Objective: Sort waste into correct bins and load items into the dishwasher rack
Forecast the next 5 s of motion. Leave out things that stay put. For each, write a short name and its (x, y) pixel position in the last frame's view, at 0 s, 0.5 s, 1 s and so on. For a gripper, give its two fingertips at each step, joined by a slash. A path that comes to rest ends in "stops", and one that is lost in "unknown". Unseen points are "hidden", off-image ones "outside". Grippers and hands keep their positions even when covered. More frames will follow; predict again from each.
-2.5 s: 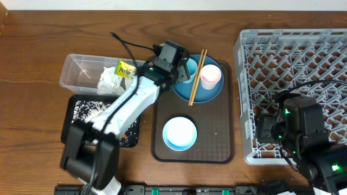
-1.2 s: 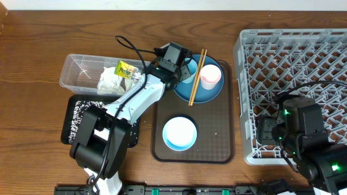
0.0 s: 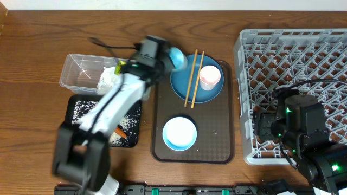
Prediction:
light blue cup: (176, 59) (181, 72) (185, 86) (204, 98) (212, 103) (212, 102) (207, 97) (204, 96) (215, 111) (217, 114) (218, 115)
wooden chopstick: (191, 78) (187, 77) (184, 76) (191, 78) (196, 79) stops
robot's left gripper: (165, 61)/(165, 61) (165, 82)/(165, 82) (173, 88)/(174, 88) (191, 99)/(191, 99) (199, 107)/(199, 107) (200, 110)/(201, 109) (195, 104)/(195, 104) (192, 103)/(192, 102) (202, 118)/(202, 118) (203, 122)/(203, 122) (205, 120)/(205, 120)
robot's right gripper: (253, 113)/(273, 112) (238, 122)/(257, 118) (228, 134)/(242, 124) (218, 138)/(228, 119) (217, 130)/(227, 110) (217, 122)/(228, 101) (215, 133)/(229, 101) (220, 128)/(237, 97) (219, 132)/(235, 99) (219, 137)/(230, 106) (218, 139)/(230, 107)

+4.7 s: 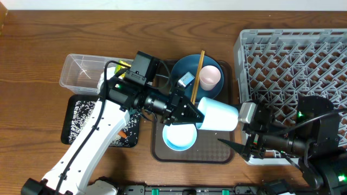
light blue cup: (217, 115) (218, 115) (217, 114) (217, 116) (222, 112) (229, 104) (236, 95) (258, 78) (267, 63) (267, 72) (262, 74)
robot's left gripper: (204, 120)/(205, 120) (205, 121)/(205, 120) (204, 119)/(204, 119) (204, 121)/(204, 121) (204, 122)/(204, 122) (200, 128)/(202, 127) (180, 114)/(184, 113) (166, 100)/(178, 99) (159, 101)/(184, 97) stops
robot's right gripper: (219, 139)/(230, 108) (218, 136)/(229, 105) (216, 128)/(221, 109) (216, 133)/(223, 108) (216, 133)/(222, 111) (215, 132)/(221, 110) (227, 110)/(241, 97) (256, 87)/(275, 85) (260, 68)/(278, 68) (261, 74)/(278, 74) (257, 76)/(274, 76)

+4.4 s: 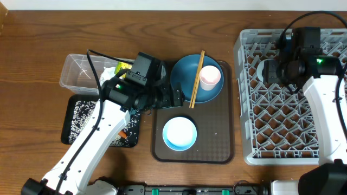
light blue cup: (268, 71) (263, 74) (259, 77) (259, 81) (259, 83) (259, 84) stops
robot's left gripper: (159, 101)/(185, 97) (159, 101)/(185, 97) (159, 101)/(185, 97) (159, 101)/(185, 97) (159, 101)/(185, 97) (159, 101)/(185, 97) (159, 101)/(185, 97) (159, 101)/(185, 97) (159, 101)/(185, 97) (160, 97)/(186, 94) (153, 118)/(171, 115)
robot's right gripper: (263, 73)/(281, 73) (257, 76)/(274, 76) (257, 78)/(274, 78) (257, 82)/(273, 82) (257, 84)/(274, 84) (257, 85)/(273, 85) (256, 85)/(273, 85) (254, 86)/(275, 86) (257, 85)/(279, 85) (257, 96)/(286, 98) (253, 105)/(283, 107)

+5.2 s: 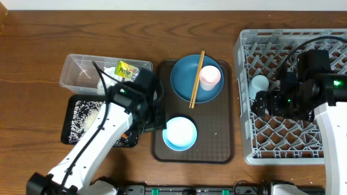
robot's left gripper: (149, 128)/(166, 126) (150, 137)/(164, 134) (159, 115)/(172, 113) (178, 103)/(191, 102) (182, 92)/(194, 93) (180, 86)/(192, 87) (182, 83)/(194, 85) (182, 78)/(193, 79) (161, 88)/(169, 88) (152, 130)/(159, 129) (161, 134)/(169, 134)

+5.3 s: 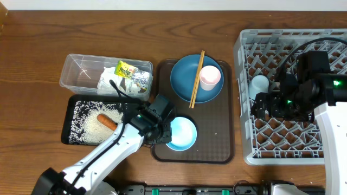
light blue bowl: (179, 134) (179, 134) (182, 129) (188, 123) (192, 125) (193, 125) (195, 126) (201, 127) (205, 121) (211, 103) (243, 65)
robot's left gripper: (160, 137)/(167, 136) (163, 137)/(167, 136) (166, 136)/(166, 136) (175, 127)/(176, 127) (179, 130)/(180, 130) (179, 130)/(180, 130) (180, 130)/(180, 130) (187, 131)/(188, 130) (189, 120)/(199, 119) (198, 91)/(216, 92) (197, 85)/(216, 87)
robot's right gripper: (252, 111)/(281, 114) (252, 111)/(281, 114) (248, 109)/(276, 112) (237, 108)/(256, 105) (211, 119)/(225, 114) (209, 124)/(218, 121) (208, 123)/(215, 121) (215, 120)/(216, 119) (217, 113)/(217, 113) (225, 93)/(225, 93) (264, 57)/(264, 57)

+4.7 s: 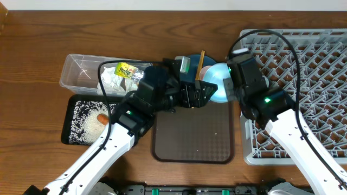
light blue bowl: (220, 83) (262, 49) (278, 47) (294, 45) (295, 48) (288, 51) (288, 51) (288, 51) (282, 51) (276, 53) (275, 54)
robot's right gripper: (239, 76)/(239, 76) (291, 45)/(291, 45) (325, 29)/(325, 29) (311, 35)/(311, 35) (290, 42)/(293, 39) (272, 48)/(282, 37) (276, 48)/(291, 40) (325, 54)/(325, 54) (289, 58)/(289, 58) (298, 47)/(298, 47) (295, 75)/(295, 75)

